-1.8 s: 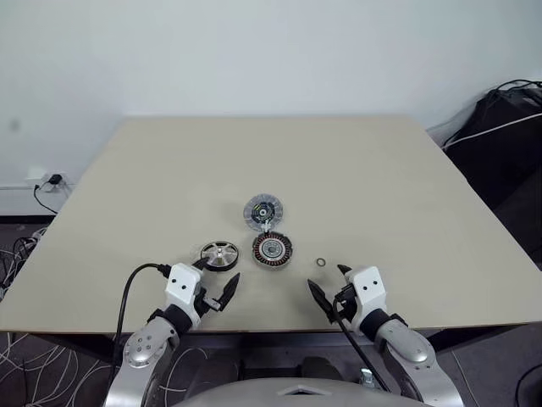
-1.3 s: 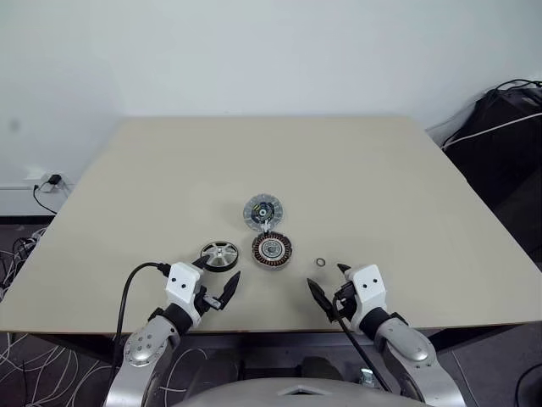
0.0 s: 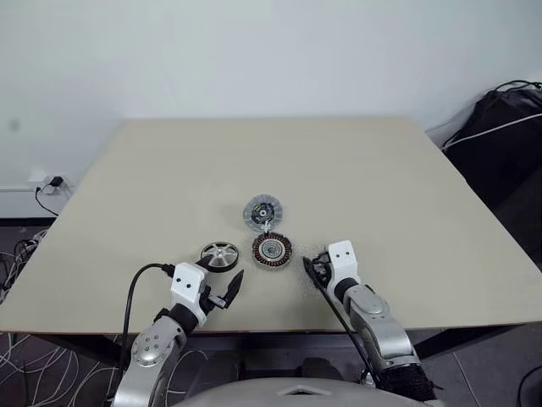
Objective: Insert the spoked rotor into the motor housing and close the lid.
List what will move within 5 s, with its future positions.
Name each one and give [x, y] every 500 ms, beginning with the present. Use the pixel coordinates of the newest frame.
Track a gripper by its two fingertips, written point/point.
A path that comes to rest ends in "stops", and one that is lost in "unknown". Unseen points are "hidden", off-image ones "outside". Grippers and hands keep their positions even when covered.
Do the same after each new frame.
small metal washer: [321, 262] [312, 244] [286, 243] [268, 247] [266, 248] [267, 248] hidden hidden [267, 248] [267, 248] hidden
right gripper: [303, 257]/[324, 254] [302, 242]/[315, 240] [281, 243]/[288, 240] [264, 248]/[270, 244] [262, 248]/[270, 244] [262, 239]/[269, 234] [261, 242]/[266, 238] [262, 247]/[267, 243] [263, 249]/[268, 245] [263, 248]/[268, 245] [258, 248]/[263, 244]

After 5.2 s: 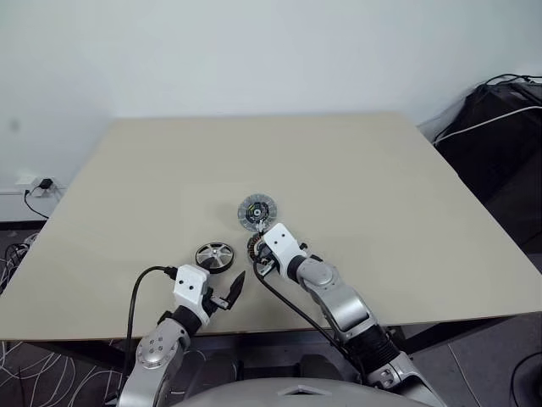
spoked rotor: [215, 257] [215, 257] [215, 257] [215, 256] [221, 247] [248, 230] [268, 246] [269, 244] [268, 248] stops
left gripper: [213, 259]/[246, 270] [177, 259]/[208, 259] [195, 264]/[215, 254] [211, 260]/[217, 251] [211, 253]/[214, 247] [235, 239]/[239, 232] [258, 253]/[262, 245] [262, 249]/[266, 242] [252, 231]/[254, 235] [223, 249]/[243, 257] [225, 257]/[237, 262]
right gripper: [256, 248]/[261, 243] [280, 245]/[284, 242] [294, 248]/[297, 246] [294, 247]/[297, 244] [296, 247]/[299, 245] [301, 249]/[305, 246] [305, 248]/[307, 245] [305, 247]/[307, 244] [304, 245]/[307, 242] [290, 244]/[293, 242] [279, 248]/[283, 244]

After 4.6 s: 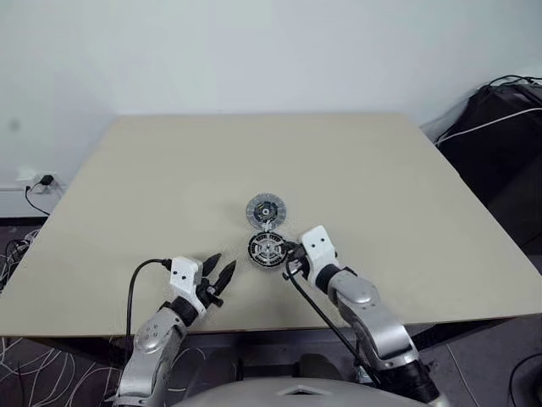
spoked rotor: [268, 248] [267, 249] [267, 249] [267, 249] [267, 249] [276, 250] [284, 252] [274, 255] [261, 257] stops
round motor housing: [268, 252] [268, 252] [268, 252] [268, 252] [268, 252] [275, 254] [282, 256] [273, 259] [261, 260] stops
round gray motor lid: [265, 212] [265, 212] [265, 212] [265, 212] [265, 212] [287, 218] [309, 224] [305, 233] [290, 231] stops
left gripper: [221, 254]/[236, 260] [226, 258]/[237, 262] [232, 262]/[237, 264] [235, 264]/[238, 265] [235, 265]/[239, 265] [236, 264]/[240, 265] [237, 264]/[240, 265] [238, 265]/[242, 267] [238, 267]/[242, 269] stops
right gripper: [280, 244]/[284, 242] [279, 249]/[283, 245] [277, 255]/[282, 248] [277, 266]/[281, 255] [275, 268]/[279, 250] [278, 270]/[286, 249] [281, 273]/[293, 247] [265, 273]/[276, 244] [245, 258]/[258, 230] [251, 266]/[261, 237] [262, 279]/[269, 252]

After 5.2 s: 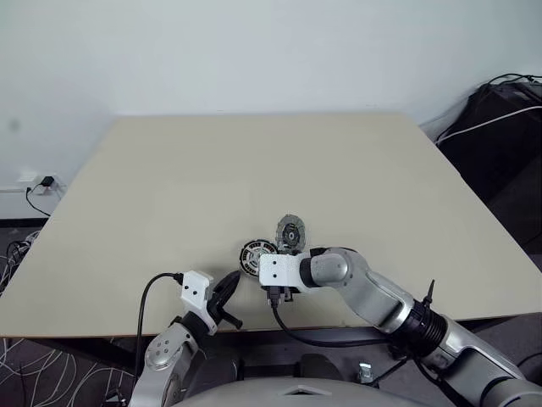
spoked rotor: [259, 258] [263, 256] [267, 254] [269, 252] [268, 253] [266, 253] [264, 253] [263, 253] hidden hidden hidden
round motor housing: [259, 260] [263, 259] [267, 256] [269, 255] [268, 256] [266, 256] stops
round gray motor lid: [290, 234] [299, 241] [307, 248] [309, 249] [305, 248] [303, 247] [297, 244] [277, 239] [263, 251] stops
right gripper: [263, 282]/[270, 254] [265, 279]/[272, 254] [264, 275]/[273, 250] [250, 266]/[263, 242] [261, 241]/[276, 219] [304, 248]/[312, 234] [307, 250]/[311, 244] [281, 238]/[285, 235] [263, 242]/[268, 238] [257, 242]/[272, 230] [250, 253]/[275, 236]

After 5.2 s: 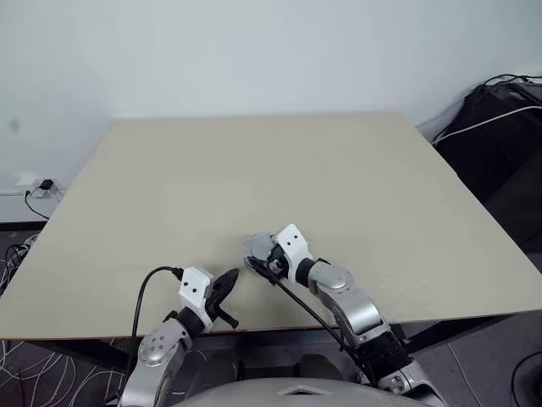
left gripper: [236, 268]/[240, 270] [236, 268]/[240, 270] [236, 268]/[240, 270] [236, 268]/[240, 270] [234, 264]/[238, 266] [229, 246]/[232, 248] [238, 233]/[240, 235] [251, 238]/[254, 240] [254, 244]/[256, 247] stops
right gripper: [247, 258]/[276, 238] [249, 256]/[276, 238] [250, 255]/[276, 237] [250, 255]/[275, 237] [252, 256]/[276, 238] [252, 256]/[278, 239] [252, 258]/[278, 240] [252, 259]/[278, 240] [252, 263]/[281, 241] [273, 258]/[301, 241] [282, 246]/[292, 252]

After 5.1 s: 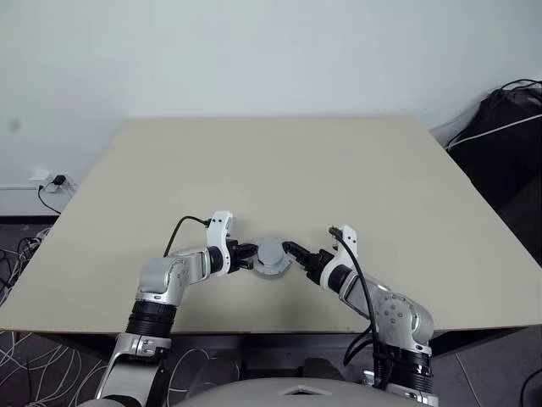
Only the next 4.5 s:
round motor housing: [272, 259] [270, 259] [267, 259] [263, 259] [262, 258] [261, 257] [259, 254] [252, 253] [246, 253] [238, 254]
round gray motor lid: [272, 255] [270, 255] [267, 256] [263, 256] [263, 253] [261, 252] [259, 250] [252, 249] [245, 248] [238, 249]
left gripper: [257, 245]/[258, 249] [256, 246]/[257, 249] [252, 245]/[253, 249] [248, 244]/[249, 248] [246, 245]/[246, 249] [238, 238]/[239, 242] [229, 242]/[229, 247] [226, 242]/[229, 252] [223, 242]/[228, 258] [222, 242]/[227, 263]
right gripper: [283, 243]/[288, 255] [274, 248]/[284, 262] [269, 248]/[282, 269] [263, 253]/[276, 272] [267, 259]/[274, 270] [268, 258]/[275, 270] [269, 255]/[276, 267] [264, 254]/[270, 266] [258, 253]/[264, 265] [252, 254]/[257, 267]

